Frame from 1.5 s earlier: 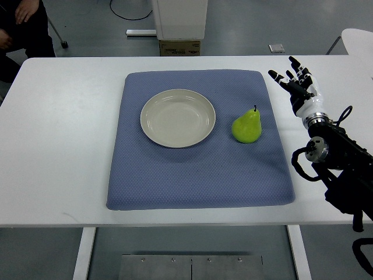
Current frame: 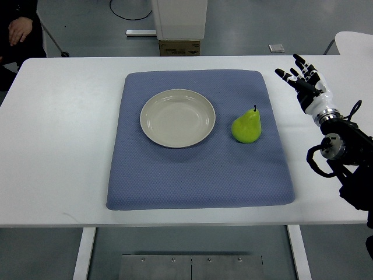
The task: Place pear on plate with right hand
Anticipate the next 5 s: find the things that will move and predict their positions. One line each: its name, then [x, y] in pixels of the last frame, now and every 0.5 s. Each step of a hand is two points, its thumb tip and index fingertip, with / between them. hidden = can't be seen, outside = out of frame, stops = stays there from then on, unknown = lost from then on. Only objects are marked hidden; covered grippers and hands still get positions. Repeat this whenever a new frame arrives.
green pear: [247, 127] [247, 127] [247, 127] [247, 127] [247, 127] [247, 127] [247, 127] [248, 128] [236, 118] [220, 101] [191, 102]
five-fingered robot hand: [276, 71]/[294, 55] [283, 78]/[300, 53] [280, 91]/[294, 60] [264, 113]/[273, 78] [246, 129]/[250, 93] [240, 136]/[243, 99] [240, 138]/[243, 104] [241, 133]/[243, 107] [229, 123]/[231, 96] [213, 107]/[215, 79] [183, 108]/[186, 79]

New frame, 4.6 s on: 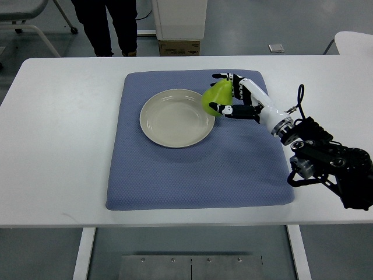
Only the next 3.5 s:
green pear: [217, 99] [187, 103] [199, 103] [198, 105] [196, 106] stops
five-fingered robot hand: [210, 104]/[213, 76] [178, 109]/[181, 79] [190, 109]/[194, 80] [190, 109]/[194, 76] [190, 109]/[195, 71] [206, 103]/[213, 68] [243, 91]/[255, 67] [271, 82]/[287, 65]

